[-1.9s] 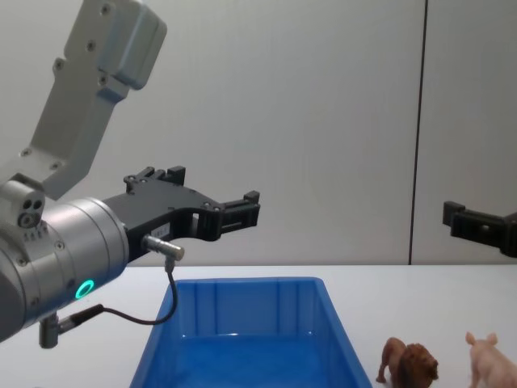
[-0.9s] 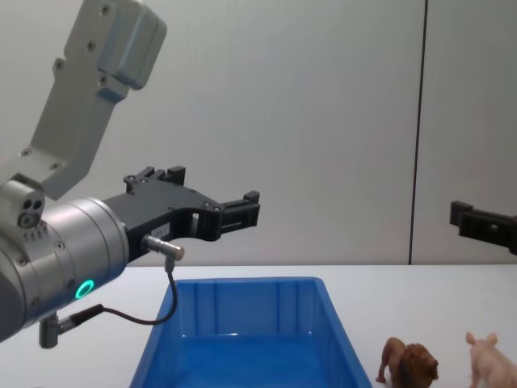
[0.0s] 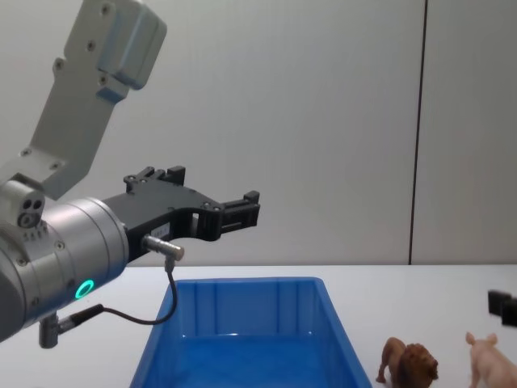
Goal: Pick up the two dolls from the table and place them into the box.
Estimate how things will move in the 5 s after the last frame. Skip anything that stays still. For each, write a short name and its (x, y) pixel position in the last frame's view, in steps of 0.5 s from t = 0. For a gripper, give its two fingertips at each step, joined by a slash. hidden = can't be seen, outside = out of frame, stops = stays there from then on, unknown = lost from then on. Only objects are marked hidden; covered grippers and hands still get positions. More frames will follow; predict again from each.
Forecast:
pink toy pig: (494, 369) (494, 369) (494, 369) (491, 361) (482, 325) (442, 255) (368, 197) (302, 277) (236, 356) (223, 372) (223, 372)
right gripper: (494, 302)/(515, 288) (491, 365)/(515, 344) (475, 386)/(515, 361) (478, 383)/(515, 365) (471, 348)/(506, 335) (431, 274)/(465, 266) (360, 217)/(393, 210) (334, 232)/(377, 219) (308, 247)/(361, 228) (347, 270)/(404, 249) (393, 298)/(450, 277)

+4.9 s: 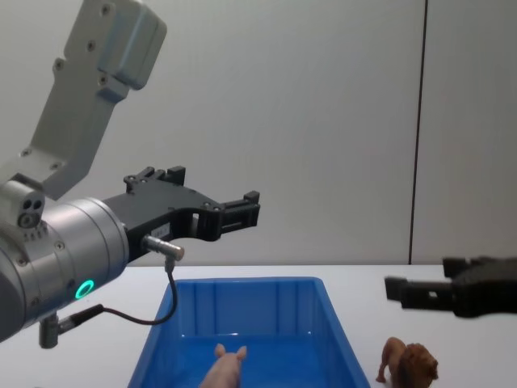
pink toy pig: (223, 372) (223, 372) (223, 372) (223, 372) (223, 372) (223, 372) (199, 375) (183, 377) stops
brown toy lion: (408, 365) (408, 365) (408, 364) (406, 349) (392, 287) (352, 232) (275, 312) (236, 374) stops
left gripper: (179, 175)/(253, 200) (179, 175)/(253, 200) (179, 175)/(253, 200) (179, 175)/(253, 200) (179, 175)/(253, 200) (179, 175)/(253, 200) (179, 175)/(253, 200) (179, 175)/(253, 200) (167, 179)/(242, 205) (133, 204)/(209, 233) (75, 259)/(154, 288)
right gripper: (391, 289)/(449, 268) (399, 338)/(454, 315) (407, 373)/(454, 351) (409, 347)/(440, 332) (398, 280)/(423, 268) (359, 220)/(385, 210) (314, 226)/(353, 216) (327, 245)/(379, 233) (370, 253)/(425, 239) (396, 258)/(450, 243) (401, 259)/(456, 243)

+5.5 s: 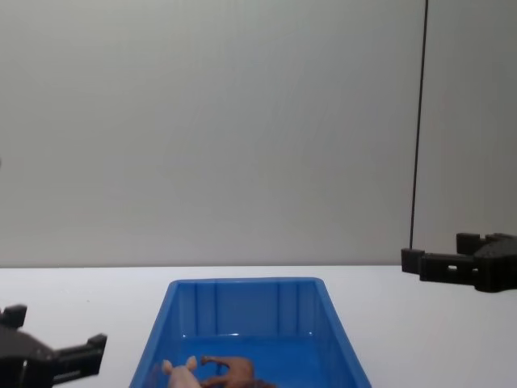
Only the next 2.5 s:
blue ball: hidden hidden hidden (44, 375) (61, 313) (149, 230)
left gripper: (18, 314)/(99, 344) (11, 351)/(90, 369) (9, 383)/(80, 386) (26, 375)/(66, 377) (44, 310)/(84, 322) (133, 225)/(173, 241)

